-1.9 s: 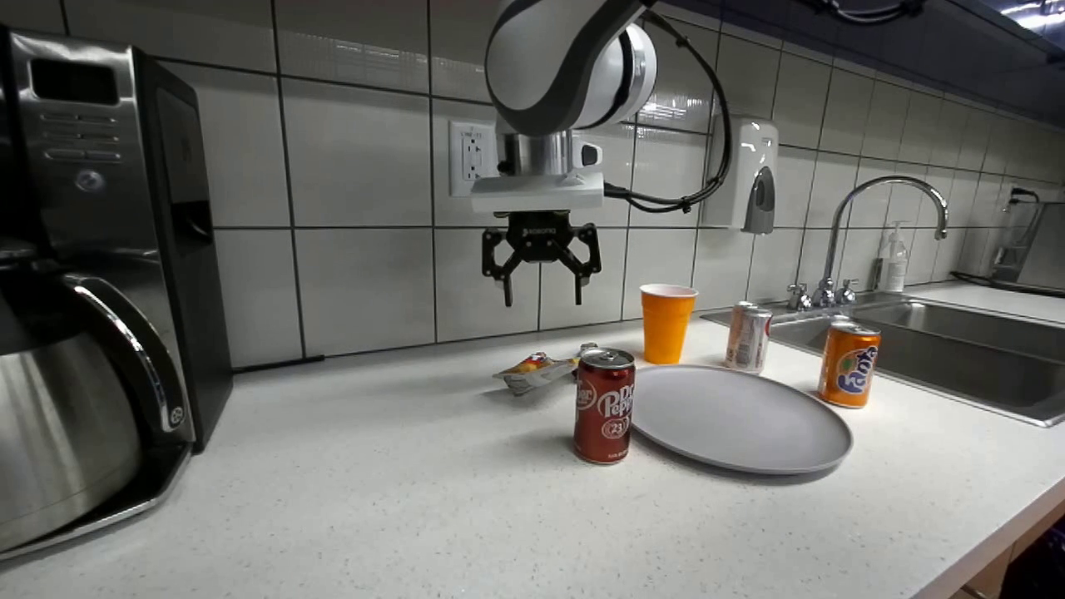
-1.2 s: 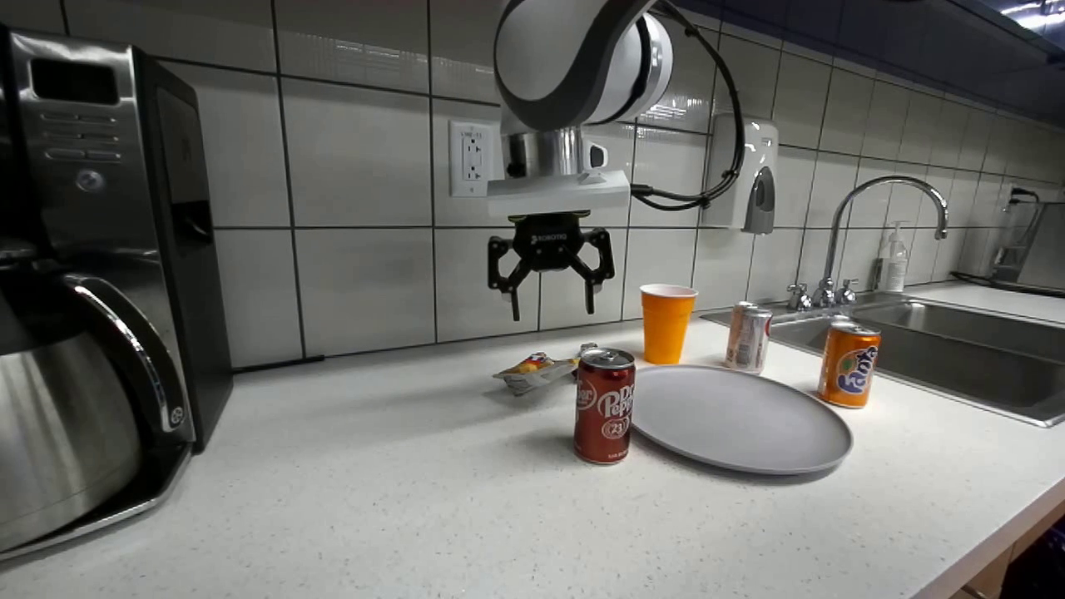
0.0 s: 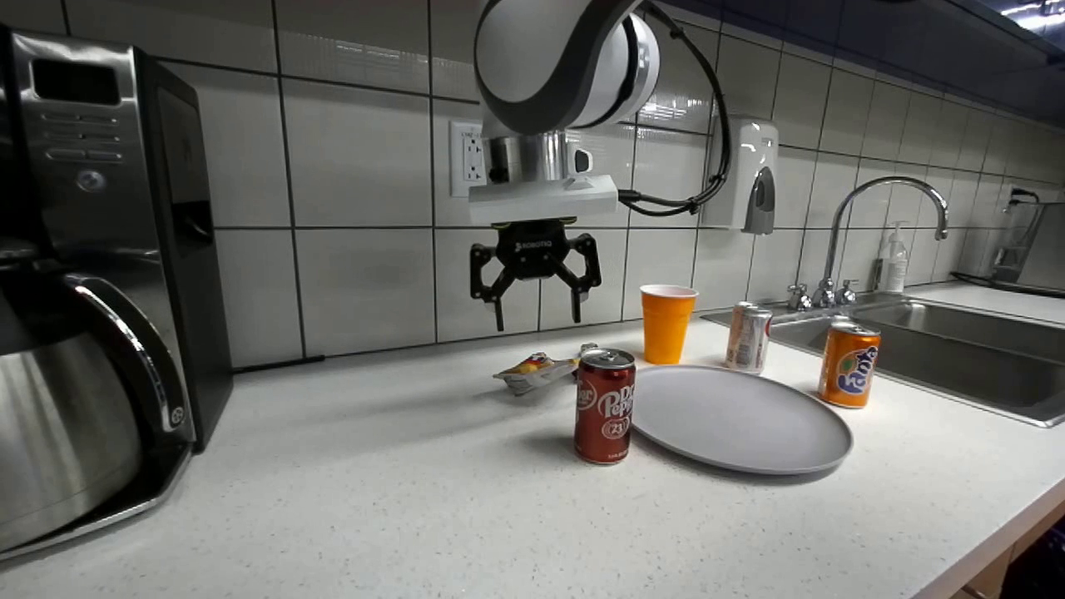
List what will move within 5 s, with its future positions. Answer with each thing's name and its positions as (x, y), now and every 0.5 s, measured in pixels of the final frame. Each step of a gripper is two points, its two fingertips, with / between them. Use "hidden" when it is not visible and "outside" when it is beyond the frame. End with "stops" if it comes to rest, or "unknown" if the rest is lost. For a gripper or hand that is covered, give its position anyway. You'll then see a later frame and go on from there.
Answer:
gripper: (572, 319)/(504, 329) (570, 327)/(500, 338) (573, 351)/(502, 361) (579, 350)/(507, 356) (616, 355)/(544, 363) (634, 352)/(565, 363) (624, 368)/(553, 378) (621, 374)/(549, 384) (626, 378)/(552, 388) (628, 390)/(573, 397) (627, 392)/(577, 399)

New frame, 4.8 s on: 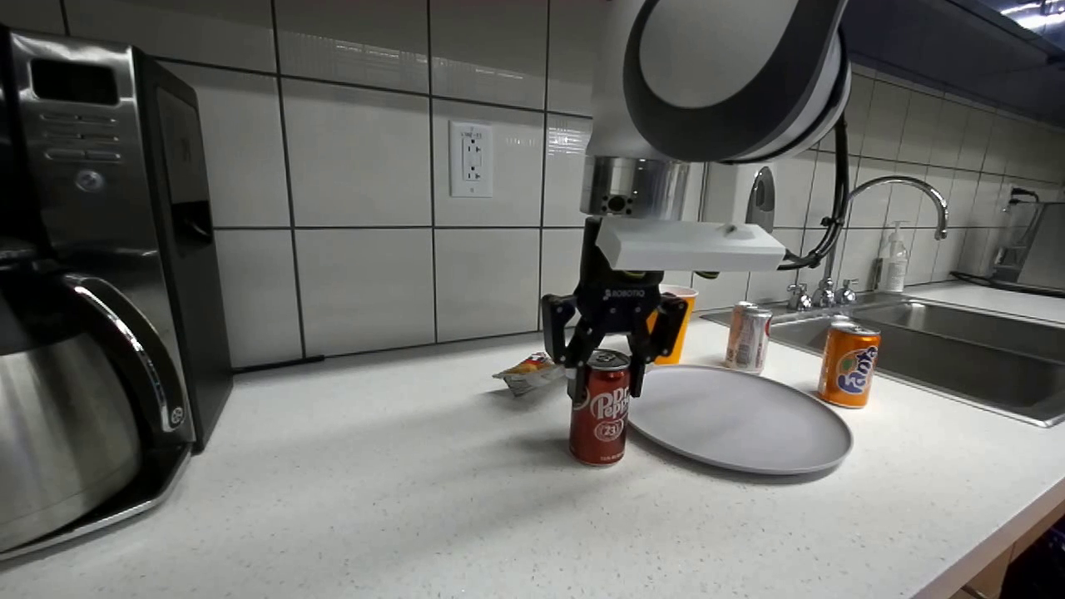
dark red Dr Pepper can: (601, 408) (605, 393) (609, 378) (623, 365) (658, 362) (698, 372) (722, 386) (732, 395) (735, 400) stops
gripper: (627, 392)/(577, 399) (624, 382)/(574, 388) (625, 360)/(575, 362) (651, 353)/(601, 353) (686, 347)/(637, 347) (726, 359)/(676, 359) (750, 375)/(699, 375) (761, 383)/(710, 383) (769, 391)/(717, 392) (777, 370)/(701, 369) (780, 327)/(705, 322)

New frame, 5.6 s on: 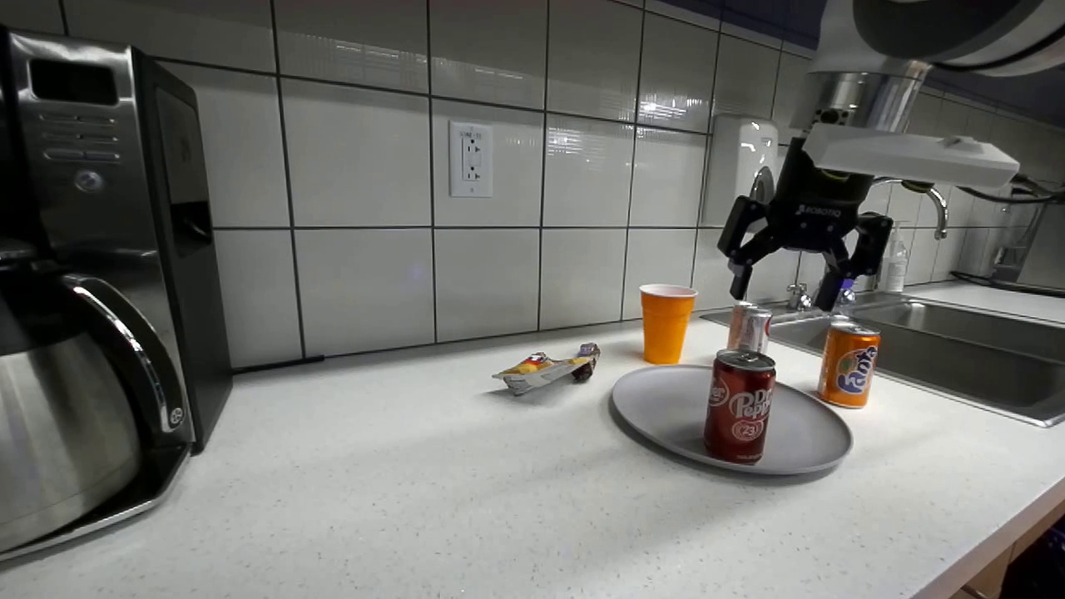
gripper: (817, 307)/(740, 299) (862, 299)/(780, 289) (909, 305)/(822, 295) (930, 310)/(841, 300) (907, 299)/(825, 292) (906, 300)/(824, 292) (907, 305)/(823, 298) (907, 326)/(823, 319) (914, 338)/(829, 332) (898, 343)/(819, 337) (883, 347)/(808, 343)

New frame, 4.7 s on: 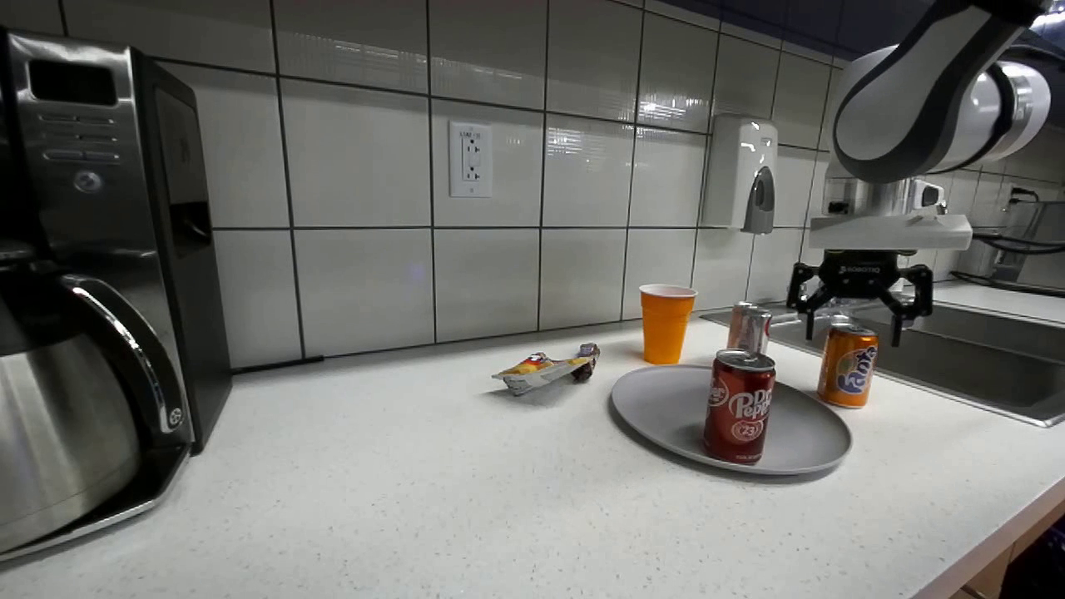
orange Fanta can: (849, 364) (845, 363) (842, 362) (837, 351) (827, 334) (799, 344) (790, 361) (782, 379) stops
gripper: (891, 344)/(813, 340) (872, 353)/(816, 351) (869, 354)/(819, 351) (864, 342)/(814, 340) (853, 326)/(803, 324) (822, 332)/(773, 331) (808, 350)/(757, 347) (804, 367)/(751, 364) (813, 365)/(745, 360) (826, 341)/(749, 335) (826, 314)/(755, 307)

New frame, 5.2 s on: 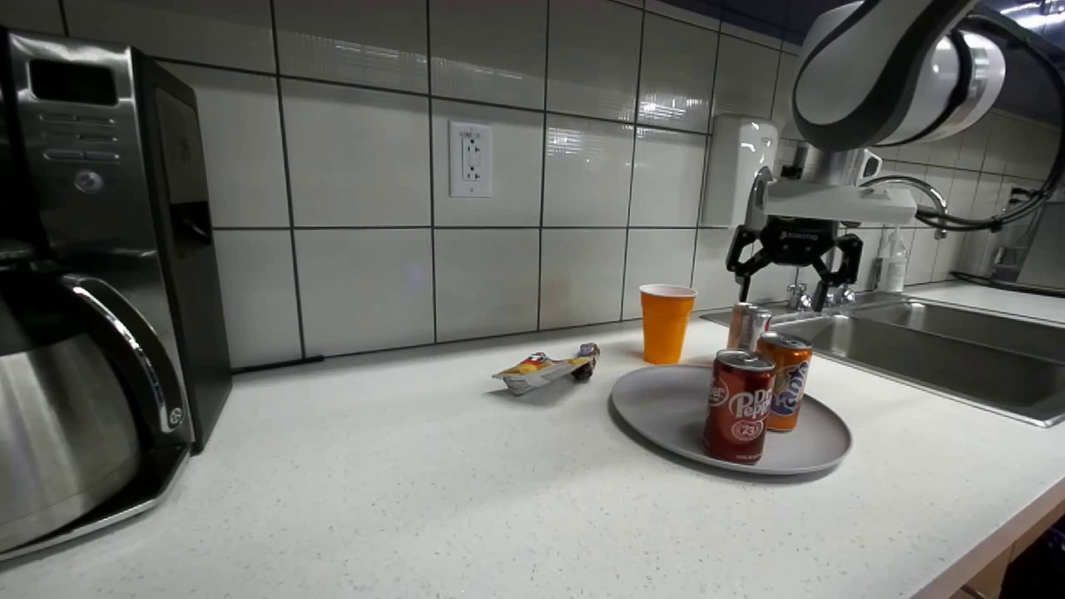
silver soda can: (749, 338) (749, 338) (749, 338) (749, 338) (749, 338) (747, 336) (738, 328) (729, 323) (718, 325) (705, 334) (693, 346)
gripper: (813, 309)/(746, 302) (788, 307)/(727, 301) (780, 313)/(721, 308) (776, 319)/(719, 315) (770, 325)/(731, 323) (770, 323)/(732, 321) (760, 313)/(721, 311) (750, 308)/(710, 307) (741, 307)/(700, 306) (724, 316)/(683, 317) (712, 326)/(669, 326)

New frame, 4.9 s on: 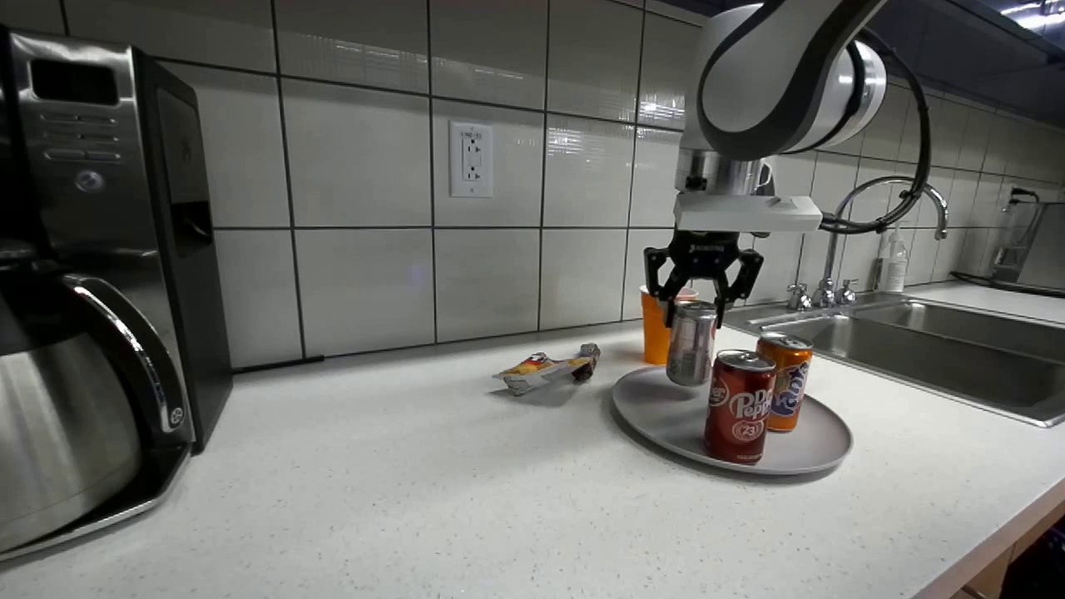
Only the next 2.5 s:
gripper: (712, 325)/(670, 326) (718, 336)/(674, 337) (727, 336)/(670, 336) (728, 312)/(663, 312) (730, 281)/(666, 281) (746, 265)/(683, 267)

